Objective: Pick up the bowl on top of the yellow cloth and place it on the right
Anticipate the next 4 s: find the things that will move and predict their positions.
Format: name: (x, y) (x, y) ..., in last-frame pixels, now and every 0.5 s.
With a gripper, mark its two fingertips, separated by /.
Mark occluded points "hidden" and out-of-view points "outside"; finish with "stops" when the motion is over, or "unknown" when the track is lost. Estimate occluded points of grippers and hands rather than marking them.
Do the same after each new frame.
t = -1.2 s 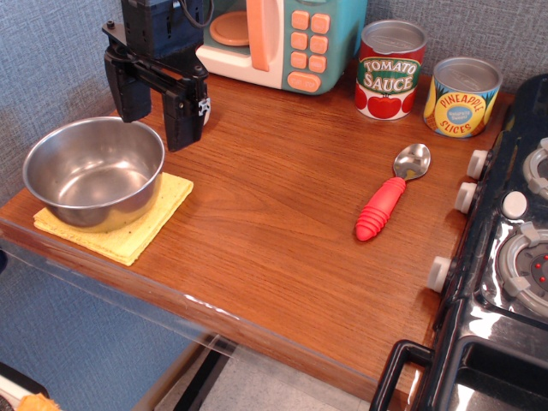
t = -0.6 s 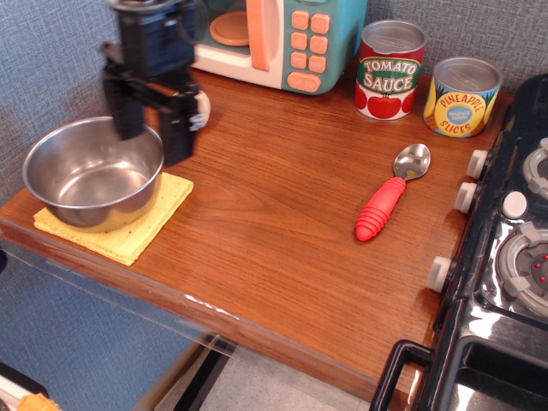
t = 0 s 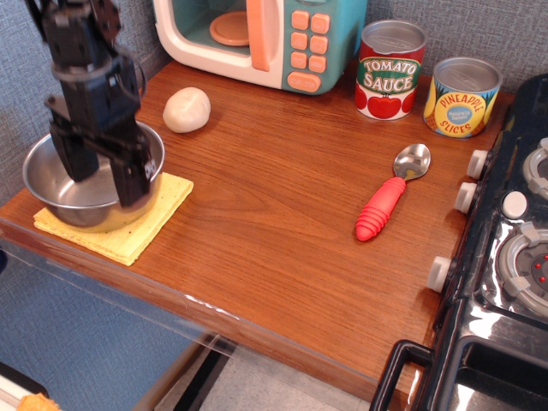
silver metal bowl: (94, 174) (92, 173) (81, 170) (95, 177) (205, 222) (268, 250) (280, 258) (265, 253) (265, 253)
black robot gripper: (84, 176)/(134, 201) (105, 197)/(150, 221) (106, 192)/(133, 208) (129, 200)/(141, 209) (237, 260)/(248, 271) (292, 300)/(302, 317) (297, 311)/(305, 335) (284, 291)/(296, 323) (289, 252)/(313, 301)

